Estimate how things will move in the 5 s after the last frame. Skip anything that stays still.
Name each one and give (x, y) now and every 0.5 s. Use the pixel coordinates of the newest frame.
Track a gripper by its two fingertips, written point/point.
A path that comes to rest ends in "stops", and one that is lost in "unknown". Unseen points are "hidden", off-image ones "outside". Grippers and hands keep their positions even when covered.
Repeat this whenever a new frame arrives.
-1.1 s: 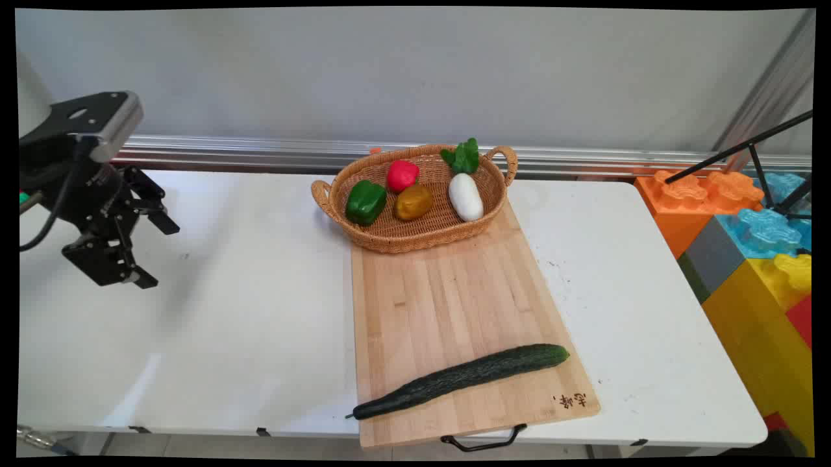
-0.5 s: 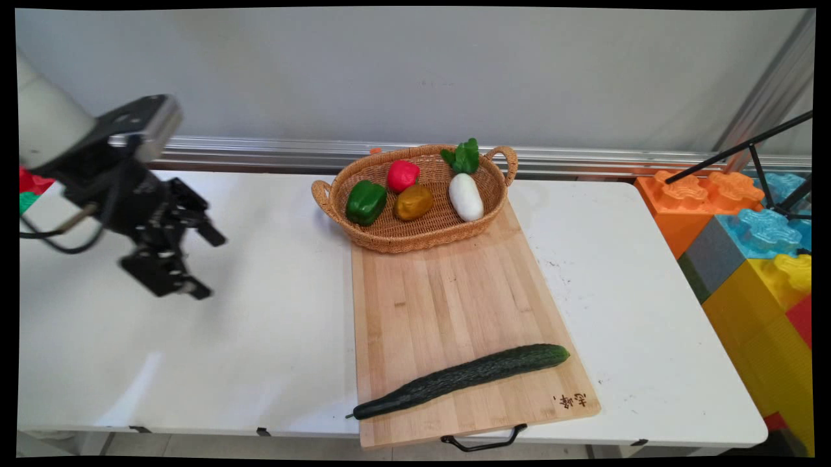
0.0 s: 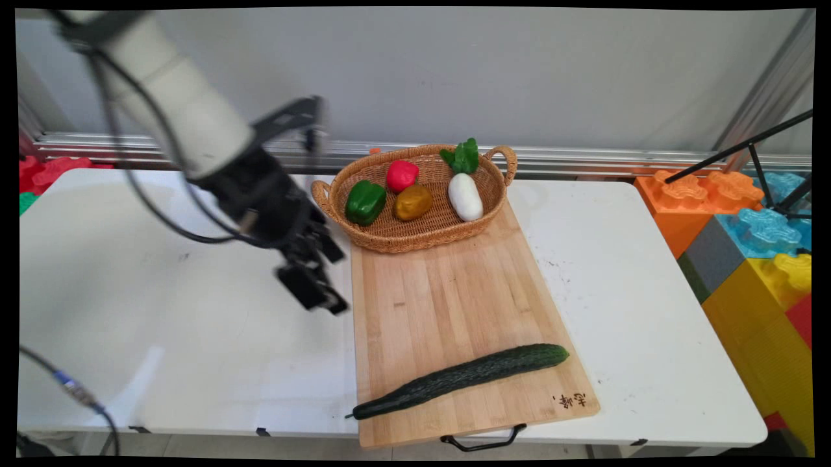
long green cucumber: (465, 375) (465, 375) (465, 375) (465, 375) (467, 371) (470, 353) (471, 294) (462, 246) (453, 198) (447, 174) (448, 196)
black robot gripper: (344, 310)/(340, 257) (421, 346)/(405, 294) (468, 366)/(448, 318) (500, 379)/(480, 335) (513, 376)/(501, 353) (518, 358)/(507, 333) (525, 296)/(512, 271) (509, 248)/(497, 225) (493, 200)/(483, 179) (482, 176)/(473, 155) (480, 197)/(472, 176)

